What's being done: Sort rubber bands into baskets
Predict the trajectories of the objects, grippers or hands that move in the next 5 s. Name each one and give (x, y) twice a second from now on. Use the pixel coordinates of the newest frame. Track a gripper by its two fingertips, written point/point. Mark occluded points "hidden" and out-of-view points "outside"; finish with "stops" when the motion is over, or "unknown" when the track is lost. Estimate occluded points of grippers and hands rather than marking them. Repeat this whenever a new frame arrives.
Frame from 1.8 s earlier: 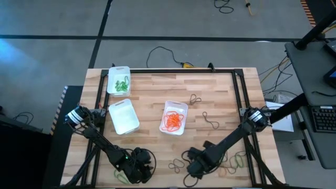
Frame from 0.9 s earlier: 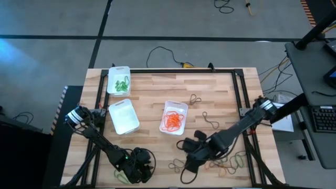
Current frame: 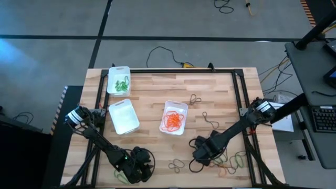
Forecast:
robot's right gripper: (209, 150)/(209, 149) (196, 156)/(196, 156) (215, 146)/(215, 146) (223, 137)/(223, 137) (188, 131)/(188, 131) (171, 116)/(171, 116) (173, 115)/(173, 115) (172, 122)/(175, 118) (204, 167)/(209, 162) (216, 172)/(222, 170) (219, 172)/(220, 172)

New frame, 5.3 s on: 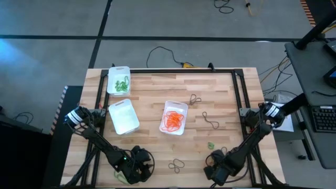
robot's right gripper: (219, 172)/(219, 172) (197, 159)/(197, 159) (173, 121)/(173, 121) (172, 124)/(172, 124) (173, 125)/(175, 123) (180, 147)/(182, 142) (204, 169)/(207, 164) (207, 169)/(208, 167) (203, 171)/(203, 171) (198, 171)/(198, 170) (200, 171)/(202, 169)

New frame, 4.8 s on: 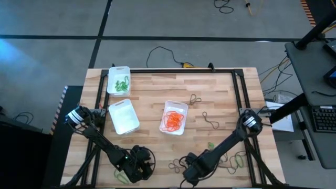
robot's left gripper: (151, 159)/(154, 163) (151, 159)/(154, 164) (151, 160)/(154, 164) (151, 160)/(154, 164) (152, 160)/(154, 164) (152, 160)/(154, 164) (151, 159)/(154, 164) (149, 157)/(151, 160) (148, 155)/(150, 158) (155, 163)/(157, 167) (142, 178)/(144, 182)
robot's right gripper: (199, 171)/(201, 168) (203, 169)/(204, 168) (202, 172)/(202, 172) (202, 172)/(203, 169) (201, 175)/(202, 173) (195, 177)/(195, 177) (175, 149)/(175, 149) (173, 116)/(173, 116) (175, 123)/(175, 123) (172, 130)/(175, 124) (175, 144)/(178, 134)

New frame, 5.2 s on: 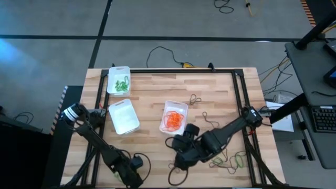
robot's left gripper: (136, 177)/(138, 181) (128, 161)/(131, 166) (130, 160)/(131, 162) (136, 156)/(136, 156) (141, 128)/(141, 128) (127, 80)/(127, 80) (123, 78)/(123, 78) (123, 81)/(124, 82) (118, 79)/(122, 82) (130, 102)/(132, 105) (126, 154)/(127, 158)
robot's right gripper: (176, 149)/(180, 139) (174, 145)/(179, 136) (172, 139)/(178, 131) (177, 138)/(181, 129) (191, 154)/(193, 143) (189, 149)/(190, 137) (180, 121)/(184, 112) (179, 118)/(183, 108) (180, 124)/(184, 115) (181, 134)/(184, 124) (184, 143)/(187, 133)

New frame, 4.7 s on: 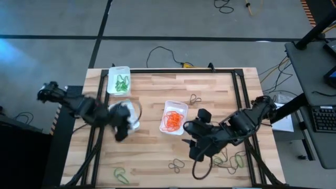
green rubber band: (119, 173) hidden hidden hidden hidden hidden hidden (121, 86) stops
robot's left gripper: (132, 123)/(133, 127) (122, 163)/(123, 167) (119, 166)/(120, 172) (118, 163)/(119, 168) (119, 167)/(119, 168) (128, 153)/(128, 153) (127, 104)/(127, 104) (118, 80)/(118, 80) (119, 82)/(119, 82) (119, 84)/(120, 85) (118, 79)/(123, 82)
robot's right gripper: (183, 140)/(186, 129) (183, 147)/(186, 138) (176, 149)/(181, 141) (174, 151)/(180, 143) (176, 153)/(180, 144) (185, 162)/(186, 152) (196, 169)/(197, 158) (194, 148)/(198, 138) (188, 135)/(193, 126) stops

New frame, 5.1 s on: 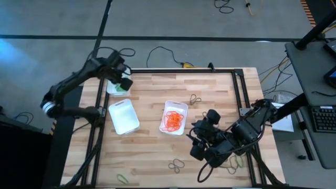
green rubber band: (123, 179) (123, 179) (123, 179) (123, 179) (123, 179) hidden hidden hidden hidden (122, 79) hidden
robot's left gripper: (122, 82)/(127, 85) (129, 116)/(131, 120) (122, 156)/(123, 162) (114, 171)/(116, 177) (117, 174)/(119, 179) (119, 175)/(119, 176) (122, 171)/(122, 171) (132, 147)/(132, 147) (124, 96)/(124, 96) (117, 83)/(117, 83) (119, 86)/(119, 86)
robot's right gripper: (188, 134)/(192, 125) (188, 137)/(192, 128) (187, 157)/(191, 147) (180, 159)/(185, 150) (179, 159)/(184, 150) (180, 159)/(184, 149) (180, 159)/(184, 149) (187, 165)/(187, 154) (195, 159)/(196, 148) (191, 136)/(195, 126) (185, 119)/(189, 111)

